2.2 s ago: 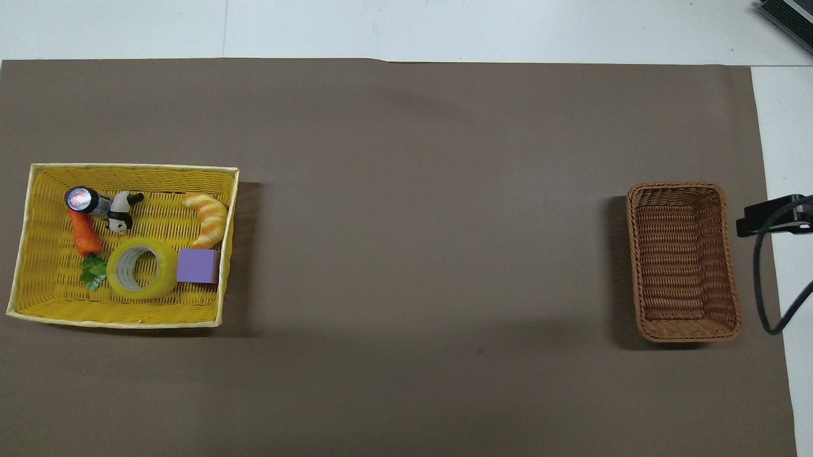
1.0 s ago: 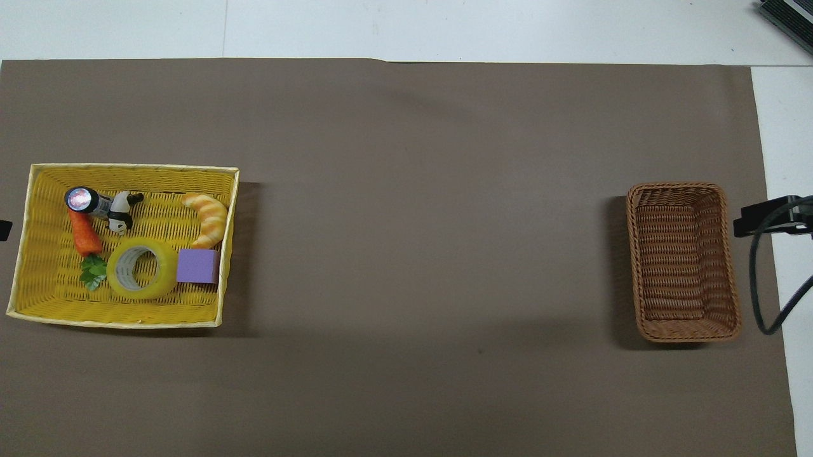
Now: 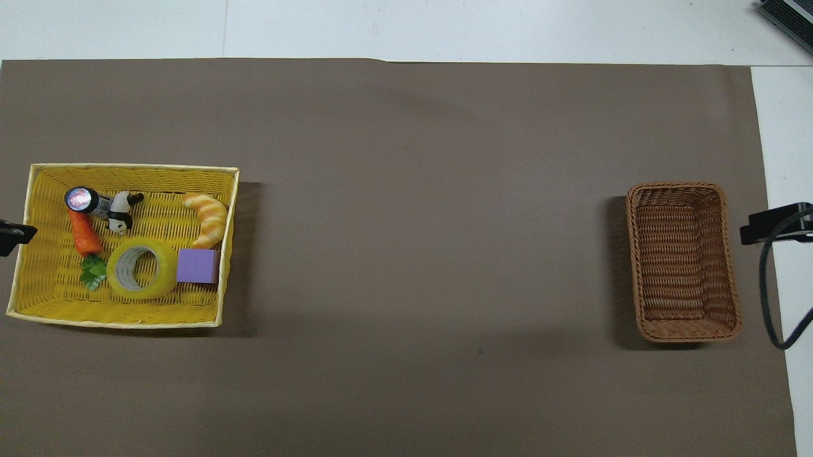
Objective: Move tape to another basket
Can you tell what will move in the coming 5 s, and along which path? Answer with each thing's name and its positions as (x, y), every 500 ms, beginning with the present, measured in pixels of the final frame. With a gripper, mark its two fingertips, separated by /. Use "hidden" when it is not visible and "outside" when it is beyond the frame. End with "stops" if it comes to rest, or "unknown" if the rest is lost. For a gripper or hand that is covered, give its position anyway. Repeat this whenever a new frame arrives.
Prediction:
yellow tape roll: (142, 268) (142, 268) (142, 268) (142, 268) (142, 268) (142, 267) (137, 265) (175, 264) (276, 263) (351, 264) (410, 266)
robot's left gripper: (25, 232)/outside (60, 250)/(22, 204) (87, 262)/(67, 212) (125, 255)/(111, 211) (143, 263)/(129, 222) (141, 251)/(138, 240) (129, 246)/(124, 236) (157, 249)/(149, 241) (264, 256)/(254, 252) (341, 264)/(330, 263) (392, 267)/(381, 269)
robot's right gripper: outside/(749, 235) outside/(745, 236) outside/(743, 236) outside/(743, 236) outside/(743, 236) outside/(745, 236) outside/(742, 239) (786, 237)/(718, 235) (713, 232)/(660, 225) (642, 234)/(603, 219) (568, 232)/(537, 217)

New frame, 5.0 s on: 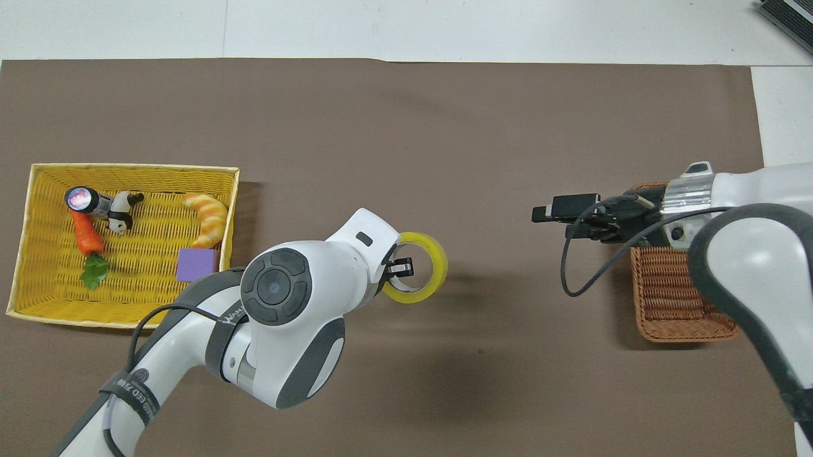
yellow tape roll: (413, 267) (431, 252) (439, 255) (447, 242) (448, 239) (450, 234) (453, 237) (470, 246) (514, 242) (581, 228) (639, 234)
robot's left gripper: (393, 267)/(382, 268) (412, 253)/(401, 257) (420, 257)/(409, 261) (429, 246)/(418, 249) (429, 243)/(418, 246) (433, 235)/(405, 244) (429, 222)/(380, 237) (314, 224)/(260, 228) (157, 207)/(97, 197) (21, 208)/outside (14, 216)/outside
robot's right gripper: (564, 231)/(533, 216) (508, 235)/(477, 220) (490, 235)/(461, 219) (474, 245)/(443, 233) (459, 241)/(449, 238) (458, 239)/(458, 239) (457, 240)/(457, 240) (484, 251)/(484, 251) (524, 248)/(524, 248) (603, 228)/(603, 228) (644, 235)/(644, 235)

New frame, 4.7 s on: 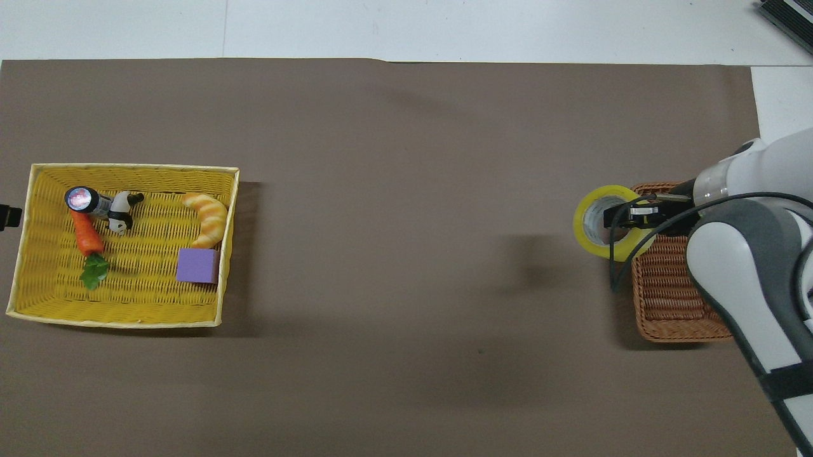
yellow tape roll: (612, 222) (661, 244) (684, 264) (686, 271) (679, 259) (679, 250) stops
robot's left gripper: (11, 215)/outside (18, 215)/outside (35, 207)/outside (32, 203)/outside stops
robot's right gripper: (628, 228)/(628, 228) (670, 244)/(670, 244) (703, 269)/(703, 269) (715, 268)/(688, 271) (741, 248)/(692, 255) (749, 246)/(699, 253) (744, 226)/(692, 233) (721, 198)/(663, 200) (773, 189)/(702, 191) (803, 231)/(725, 234) (800, 223)/(727, 229)

